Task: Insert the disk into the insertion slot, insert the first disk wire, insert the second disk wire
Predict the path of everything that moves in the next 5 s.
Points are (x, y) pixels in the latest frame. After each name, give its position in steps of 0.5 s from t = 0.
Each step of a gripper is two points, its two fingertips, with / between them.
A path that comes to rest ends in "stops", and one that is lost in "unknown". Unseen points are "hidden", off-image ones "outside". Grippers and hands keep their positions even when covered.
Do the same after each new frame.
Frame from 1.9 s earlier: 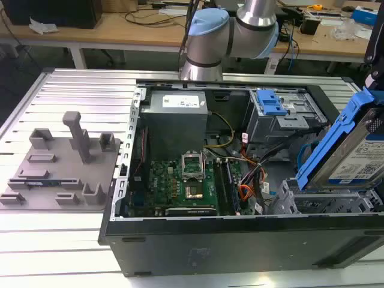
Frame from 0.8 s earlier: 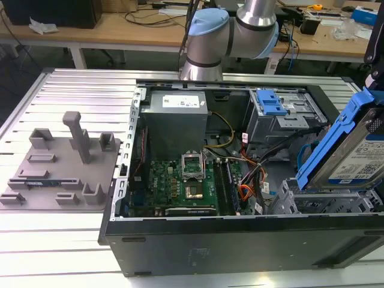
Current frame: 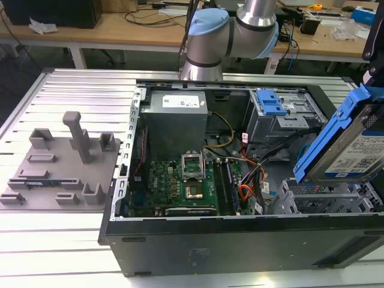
gripper: (363, 108)/(377, 126) (362, 107)/(376, 125) (363, 108)/(377, 126) (364, 109)/(377, 126) (363, 108)/(377, 125) (361, 106)/(374, 123) (359, 104)/(372, 120) (358, 102)/(371, 118) (357, 102)/(370, 118) (356, 104)/(369, 119) (355, 106)/(367, 122)

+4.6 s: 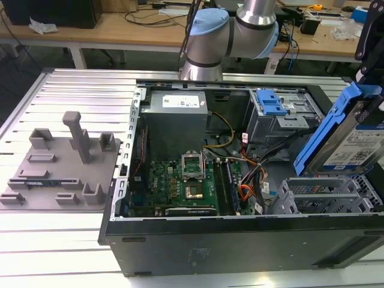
hard disk in blue caddy: (350, 133) (349, 135) (347, 137) (346, 139) (345, 141) (344, 142) (343, 145) (342, 147) (342, 150) (341, 152) (340, 154)
gripper: (356, 104)/(369, 120) (354, 107)/(366, 122) (353, 109)/(365, 124) (351, 111)/(363, 127) (351, 113)/(362, 129) (350, 115)/(361, 131) (349, 118)/(360, 135) (348, 121)/(360, 137) (347, 124)/(358, 140) (345, 127)/(356, 143) (343, 130)/(354, 146)

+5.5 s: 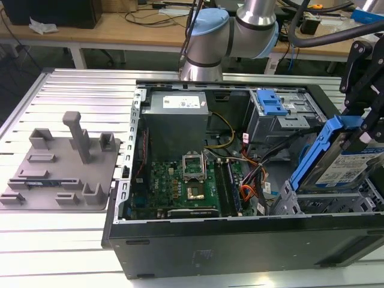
hard disk in blue caddy: (339, 157) (339, 156) (340, 156) (340, 156) (340, 156) (333, 168) (326, 179) (319, 191) (314, 200) stops
gripper: (341, 132)/(352, 149) (341, 132)/(351, 148) (344, 129)/(354, 145) (344, 129)/(355, 145) (343, 132)/(354, 148) (340, 137)/(350, 153) (336, 145)/(346, 161) (332, 150)/(343, 169) (330, 145)/(346, 173) stops

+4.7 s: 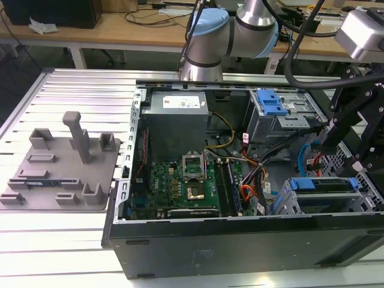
gripper: (330, 146)/(345, 174) (330, 146)/(345, 174) (330, 146)/(345, 174) (334, 154)/(352, 181) (341, 155)/(359, 182) (339, 155)/(358, 180) (331, 142)/(348, 162) (329, 134)/(346, 152) (332, 126)/(349, 141) stops

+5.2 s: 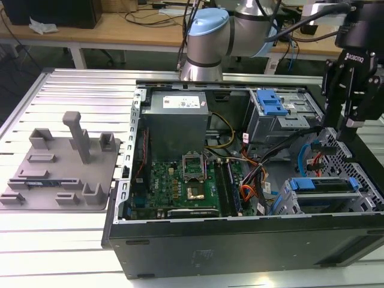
gripper: (330, 127)/(345, 140) (327, 124)/(341, 135) (327, 127)/(339, 137) (328, 133)/(336, 139) (328, 134)/(336, 140) (326, 136)/(333, 142) (325, 140)/(332, 146) (325, 142)/(332, 149) stops

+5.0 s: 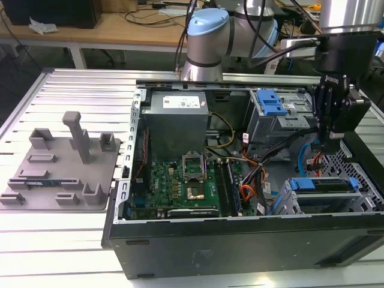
gripper: (325, 144)/(332, 150) (324, 145)/(331, 151) (325, 146)/(330, 150) (326, 147)/(328, 149) (326, 147)/(328, 149) (324, 148)/(327, 149) (324, 146)/(326, 148) (322, 146)/(324, 148) (323, 147)/(325, 149) (325, 148)/(327, 150) (327, 150)/(329, 152)

